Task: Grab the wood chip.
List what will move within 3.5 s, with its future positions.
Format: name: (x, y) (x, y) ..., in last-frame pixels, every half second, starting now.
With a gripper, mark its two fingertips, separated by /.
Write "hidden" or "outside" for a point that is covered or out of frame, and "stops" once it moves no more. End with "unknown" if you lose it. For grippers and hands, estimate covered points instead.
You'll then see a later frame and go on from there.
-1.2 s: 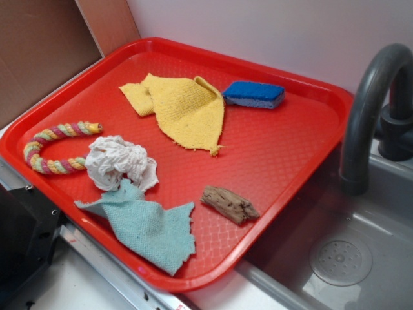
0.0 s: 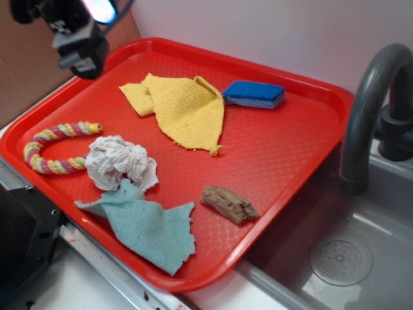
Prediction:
brown wood chip: (229, 205) (229, 205) (229, 205) (229, 205) (229, 205) (238, 200) (219, 165) (196, 132)
robot's right gripper: (110, 22)/(104, 60) (182, 63)/(142, 100) (211, 99)/(168, 133) (232, 155)/(192, 190) (246, 192)/(209, 230) (251, 208)/(229, 236) (247, 208)/(230, 232) (199, 104)/(196, 128)

